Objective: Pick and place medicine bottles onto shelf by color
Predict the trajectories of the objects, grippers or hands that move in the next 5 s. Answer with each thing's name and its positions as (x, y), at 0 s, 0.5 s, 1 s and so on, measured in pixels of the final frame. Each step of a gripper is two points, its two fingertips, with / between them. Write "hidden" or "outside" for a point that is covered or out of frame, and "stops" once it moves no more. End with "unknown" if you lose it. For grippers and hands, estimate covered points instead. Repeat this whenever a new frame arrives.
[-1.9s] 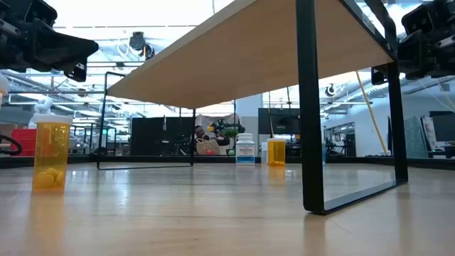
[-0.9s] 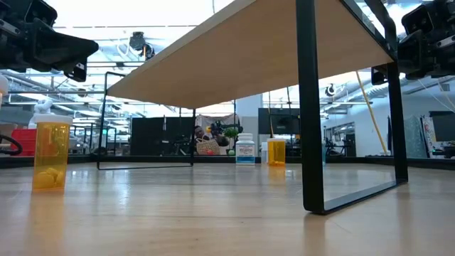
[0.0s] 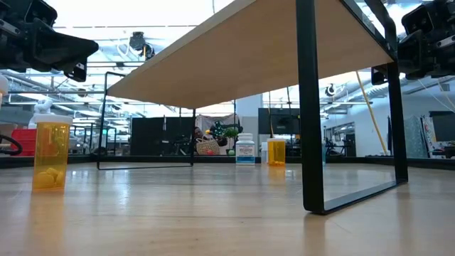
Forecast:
robot's left gripper: (95, 44)/(93, 43) (95, 44)/(93, 43) (95, 44)/(93, 43) (95, 44)/(93, 43) (95, 44)/(93, 43) (95, 44)/(93, 43) (90, 17)/(90, 17) outside outside outside outside
robot's right gripper: (363, 62)/(363, 62) (363, 62)/(363, 62) (363, 62)/(363, 62) (363, 62)/(363, 62) (363, 62)/(363, 62) (363, 62)/(363, 62) (363, 62)/(363, 62) (360, 63)/(360, 63) (359, 64)/(359, 64) (352, 29)/(352, 29) outside

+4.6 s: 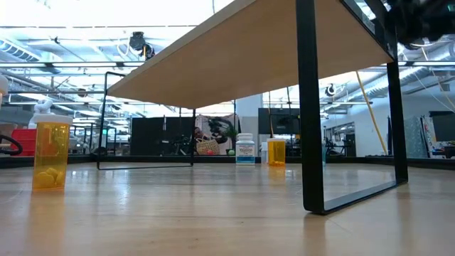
robot's left gripper: outside outside outside (123, 6)/(120, 2) (104, 12)/(95, 0) (93, 17)/(79, 1) (100, 11)/outside (89, 20)/(72, 1) (76, 47)/(30, 2) (85, 74)/(55, 54) (76, 115)/(45, 108)
robot's right gripper: (349, 22)/(349, 22) outside (307, 1)/(307, 1) (297, 13)/(297, 13) stops

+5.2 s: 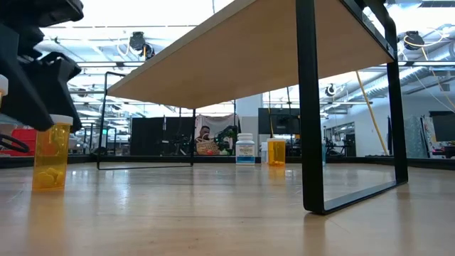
orange pill bottle with yellow pills: (52, 153) (52, 153) (51, 153) (56, 132) (63, 97) (84, 55) (105, 13) (135, 14) (160, 38) hidden hidden
robot's left gripper: (75, 124)/(44, 121) (73, 129)/(45, 126) (68, 128)/(51, 126) (68, 126)/(50, 124) (80, 78)/(62, 69) (88, 18)/(72, 1) (113, 2)/outside (141, 5)/outside (160, 33)/(162, 27) (183, 54)/(186, 50) (195, 50)/(198, 46)

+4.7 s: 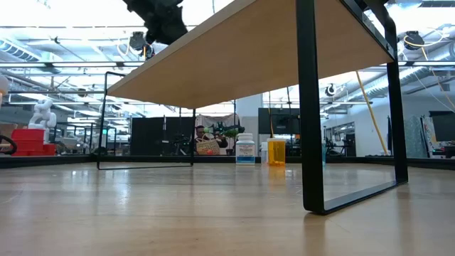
robot's left gripper: (190, 50)/(194, 46) (194, 64)/(198, 62) (195, 74)/(199, 72) (194, 78)/(198, 76) (194, 78)/(198, 76) (192, 79)/(196, 77) (190, 80)/(195, 78) (187, 73)/(195, 70) (175, 48)/(182, 43) (152, 18)/(156, 9) outside
robot's right gripper: (298, 18)/(298, 18) (298, 18)/(298, 18) (298, 18)/(298, 18) (298, 18)/(298, 18) (298, 18)/(298, 18) (298, 18)/(298, 18) (298, 18)/(298, 18) (298, 18)/(298, 18) (298, 18)/(298, 18) (297, 17)/(297, 17) (304, 2)/(304, 2)

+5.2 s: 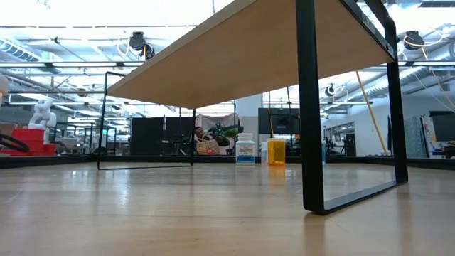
robot's left gripper: outside (73, 4)/outside (110, 23)/(98, 15) (120, 27)/(112, 20) (131, 27)/(124, 20) (131, 27)/(124, 20) (131, 27)/(124, 21) (131, 27)/(124, 21) (133, 25)/(126, 18) (145, 29)/(142, 22) (164, 18)/(163, 9)
robot's right gripper: outside (303, 25)/(303, 25) (304, 88)/(304, 88) (311, 109)/(311, 111) (312, 118)/(313, 119) (308, 133)/(310, 132) (309, 137)/(310, 137) (309, 137)/(310, 137) (305, 119)/(307, 121) (304, 87)/(305, 91) (303, 49)/(303, 54)

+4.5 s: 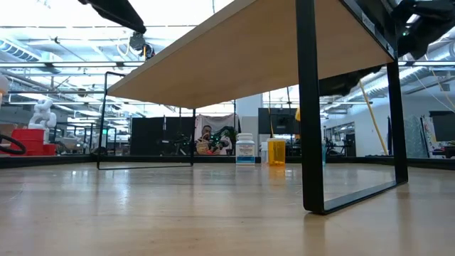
robot's left gripper: (145, 29)/(142, 22) (164, 18)/(163, 9) (168, 14)/(169, 4) (180, 11)/outside (205, 17)/(206, 3) (210, 29)/(210, 14) (221, 43)/(224, 34) (224, 37)/(226, 30) (224, 37)/(226, 31) (224, 36)/(225, 31) (220, 37)/(221, 32)
robot's right gripper: (304, 87)/(305, 91) (303, 49)/(303, 54) (295, 13)/(295, 22) outside/(260, 3) (228, 5)/(229, 14) (222, 10)/(224, 18) (221, 7)/(223, 16) (221, 7)/(223, 16) (221, 7)/(223, 15) (222, 7)/(224, 19) (236, 42)/(238, 52)

